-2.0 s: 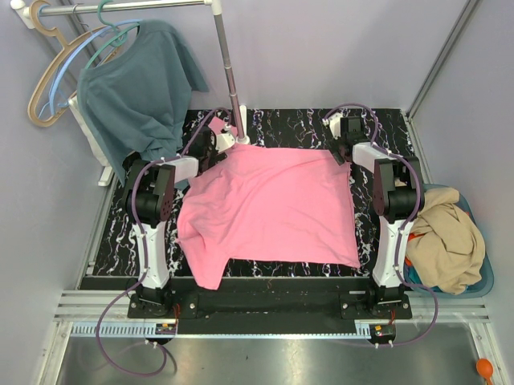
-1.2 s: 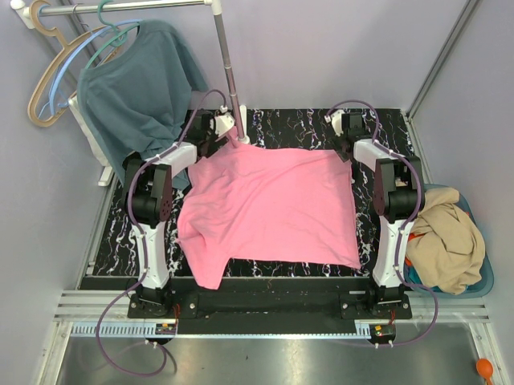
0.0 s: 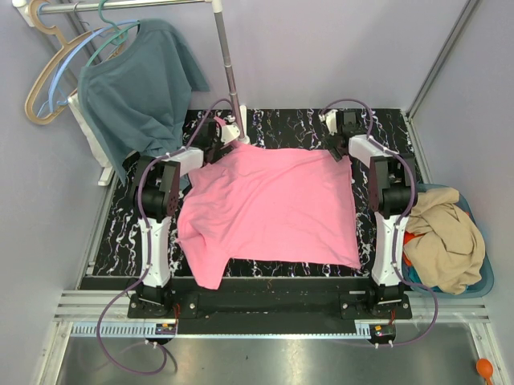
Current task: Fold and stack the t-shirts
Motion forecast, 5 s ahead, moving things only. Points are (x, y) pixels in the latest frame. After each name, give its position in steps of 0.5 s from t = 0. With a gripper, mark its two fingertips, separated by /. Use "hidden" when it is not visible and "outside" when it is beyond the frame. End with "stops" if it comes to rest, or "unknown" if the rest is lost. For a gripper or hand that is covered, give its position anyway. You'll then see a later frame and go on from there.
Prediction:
pink t-shirt: (263, 205) (266, 199) (267, 191) stops
robot's left gripper: (198, 133)/(212, 152) (200, 126)/(212, 146) (199, 118)/(211, 137) (196, 123)/(208, 142) (185, 118)/(200, 138) (179, 169)/(191, 194) (215, 218)/(216, 248) (218, 244)/(216, 272) (224, 249)/(222, 275) stops
robot's right gripper: (340, 155)/(357, 143) (342, 146)/(358, 134) (343, 140)/(359, 127) (343, 144)/(359, 131) (339, 150)/(359, 137) (336, 183)/(355, 166) (335, 215)/(352, 198) (338, 212)/(356, 195) stops

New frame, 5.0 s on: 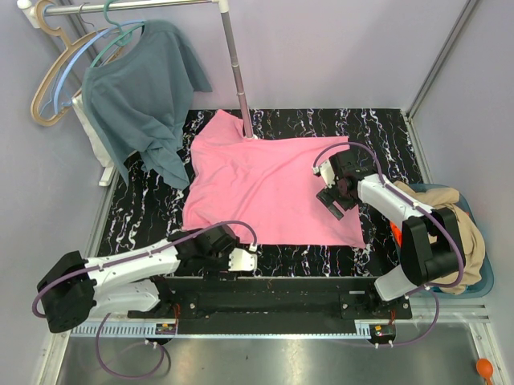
robot's left gripper: (222, 250)/(221, 273) (223, 255)/(221, 275) (225, 259)/(224, 272) (224, 264)/(224, 264) (224, 262)/(224, 262) (224, 261)/(224, 261) (224, 260)/(224, 260) (221, 258)/(221, 258) (213, 259)/(213, 259) (210, 239)/(210, 239) (212, 213)/(212, 213)
robot's right gripper: (339, 215)/(357, 198) (339, 214)/(357, 198) (341, 214)/(358, 197) (350, 227)/(367, 208) (351, 250)/(365, 232) (351, 253)/(361, 238) (352, 249)/(355, 245) (356, 248)/(356, 248) (363, 247)/(363, 247) (368, 228)/(368, 228) (367, 213)/(367, 213)

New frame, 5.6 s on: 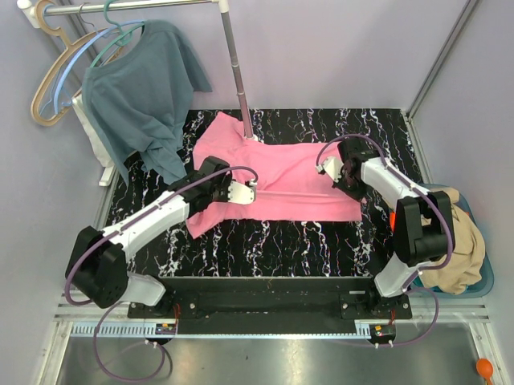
robot's left gripper: (213, 183)/(213, 183) (216, 181)/(216, 181) (217, 182)/(217, 182) (220, 183)/(220, 183) (228, 170)/(228, 170) (234, 156)/(231, 174) (205, 145)/(209, 171) (201, 159)/(204, 184) (201, 167)/(204, 191) (199, 167)/(201, 186) (199, 174)/(199, 176)
robot's right gripper: (359, 199)/(359, 199) (358, 196)/(358, 196) (356, 199)/(362, 191) (354, 206)/(365, 192) (354, 211)/(365, 197) stops

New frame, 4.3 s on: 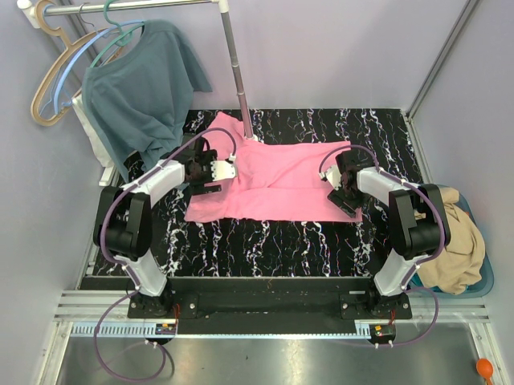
robot's left gripper: (200, 166)/(203, 189) (199, 171)/(200, 178) (199, 171)/(199, 174) (195, 166)/(198, 181) (193, 161)/(196, 177) (191, 164)/(193, 179) (193, 172)/(194, 186) (193, 176)/(194, 185) (194, 182)/(194, 185) (194, 184)/(194, 184) (199, 169)/(199, 169)

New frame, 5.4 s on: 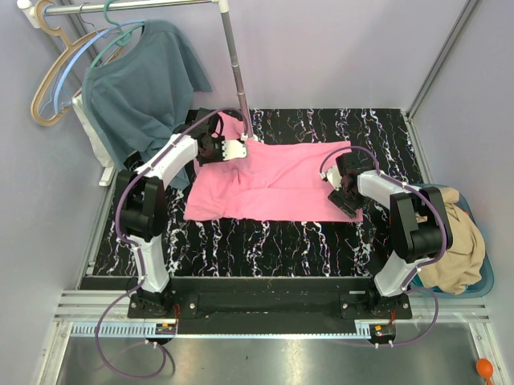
pink t-shirt: (269, 178) (269, 178) (269, 178) (272, 179) (276, 180) (277, 180) (277, 180) (276, 182) (278, 185) stops
robot's left gripper: (209, 159)/(209, 159) (206, 151)/(206, 157) (203, 147)/(207, 172) (191, 154)/(198, 180) (203, 184)/(208, 211) (205, 202)/(207, 228) (204, 199)/(206, 225) (195, 206)/(197, 233) (191, 211)/(192, 239) (204, 188)/(208, 215) (210, 191)/(214, 218)
robot's right gripper: (354, 215)/(367, 201) (354, 215)/(368, 201) (355, 215)/(368, 201) (362, 213)/(375, 198) (366, 212)/(378, 197) (366, 212)/(379, 197) (366, 213)/(379, 198) (368, 213)/(380, 198) (370, 216)/(383, 201) (366, 223)/(383, 205) (364, 218)/(382, 200)

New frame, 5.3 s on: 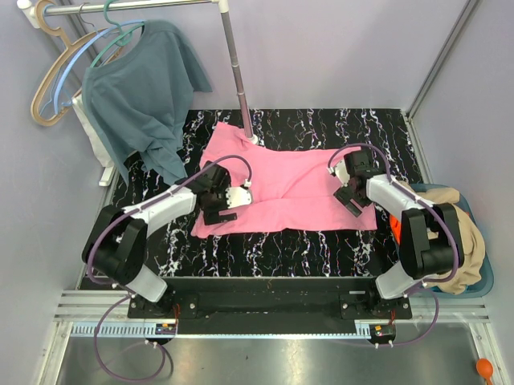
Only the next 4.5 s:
pink t-shirt: (279, 188) (279, 188) (278, 188) (273, 197) (270, 205) (268, 211) (267, 211) (267, 211) (264, 215) (261, 218)
robot's left gripper: (213, 192)/(217, 218) (213, 194)/(217, 219) (209, 195)/(213, 220) (202, 199)/(206, 225) (195, 210)/(198, 237) (193, 218)/(196, 245) (193, 219)/(196, 246) (193, 219)/(196, 246) (190, 221)/(193, 248) (187, 223)/(190, 251)
robot's right gripper: (361, 211)/(379, 193) (356, 213)/(373, 196) (354, 215)/(371, 197) (349, 226)/(364, 206) (349, 238)/(364, 217) (352, 247)/(367, 226) (351, 249)/(366, 227) (351, 253)/(365, 232) (349, 258)/(361, 236) (346, 244)/(360, 221)

